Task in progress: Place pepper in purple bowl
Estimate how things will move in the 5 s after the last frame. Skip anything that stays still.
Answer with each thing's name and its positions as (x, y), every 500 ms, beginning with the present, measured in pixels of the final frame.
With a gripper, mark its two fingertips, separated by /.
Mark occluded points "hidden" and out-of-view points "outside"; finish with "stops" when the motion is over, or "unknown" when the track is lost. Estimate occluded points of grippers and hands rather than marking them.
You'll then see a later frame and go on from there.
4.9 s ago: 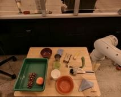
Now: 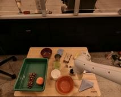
robot's right gripper: (79, 79)/(72, 67) (87, 78)/(79, 66) (91, 76)/(82, 64) (94, 75)/(86, 63) (92, 72)/(89, 59) (90, 71)/(92, 59) (89, 69)/(94, 60) (87, 68)/(93, 59) (86, 70)/(91, 61) (84, 71)/(89, 61) (83, 71)/(87, 62)

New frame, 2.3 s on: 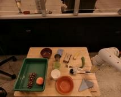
robot's right gripper: (91, 71)/(91, 59) (89, 70)/(93, 59) (88, 69)/(94, 60) (87, 70)/(92, 60) (85, 71)/(90, 61) (84, 72)/(88, 62) (82, 71)/(86, 61) (83, 66)/(91, 61) (81, 63)/(90, 60) (78, 64)/(87, 60) (79, 64)/(84, 62)

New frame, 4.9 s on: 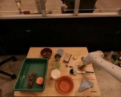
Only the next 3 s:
green pepper: (83, 62) (82, 61) (81, 60) (81, 59) (80, 58) (79, 57) (79, 56)
robot's right gripper: (79, 64)/(84, 62) (81, 63)/(81, 62) (81, 63)/(82, 62) (82, 63)/(83, 62) (83, 62)/(84, 61) (82, 58)/(82, 58) (79, 55)/(79, 55)

